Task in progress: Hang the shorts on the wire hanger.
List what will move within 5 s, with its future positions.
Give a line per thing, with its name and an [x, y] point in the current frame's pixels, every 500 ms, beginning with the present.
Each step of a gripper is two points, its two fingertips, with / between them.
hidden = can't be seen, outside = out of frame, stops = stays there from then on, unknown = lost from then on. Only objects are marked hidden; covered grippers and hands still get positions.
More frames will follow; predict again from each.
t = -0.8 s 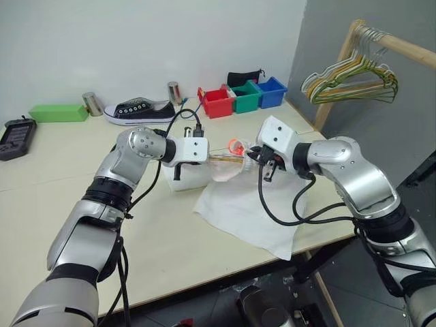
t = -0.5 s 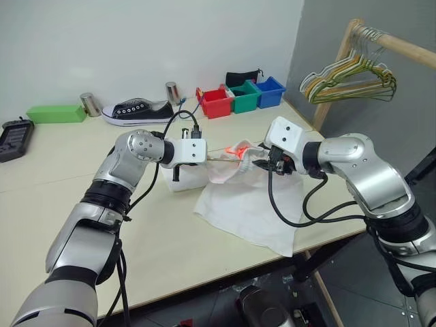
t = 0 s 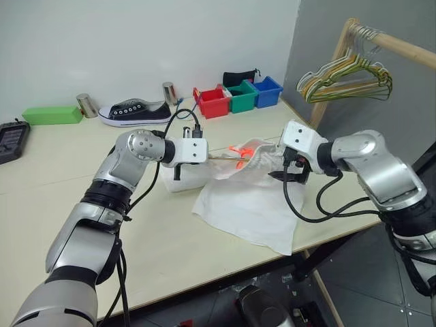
white shorts: [240, 193] [240, 196] [240, 197] [240, 196] [246, 191] [266, 185] [326, 174] [371, 163] [392, 157] [389, 160] [383, 162]
orange wire hanger: [230, 158] [233, 160] [233, 158] [235, 154] [251, 148] [288, 141] [374, 133] [413, 128] hidden hidden [429, 113]
left gripper: [208, 159]/[208, 155] [210, 159]/[210, 155] [211, 158]/[211, 154] [210, 159]/[211, 144] [215, 155]/[211, 128] [237, 148]/[223, 116] [297, 143]/[276, 114] [331, 128]/[306, 98] [339, 121]/[314, 89] [337, 121]/[312, 89] [334, 121]/[309, 89]
right gripper: [268, 174]/[278, 149] [268, 171]/[274, 151] [268, 165]/[270, 155] [268, 161]/[270, 156] [281, 165]/[283, 161] [310, 171]/[313, 168] [374, 168]/[378, 166] [407, 163]/[411, 161] outside outside outside

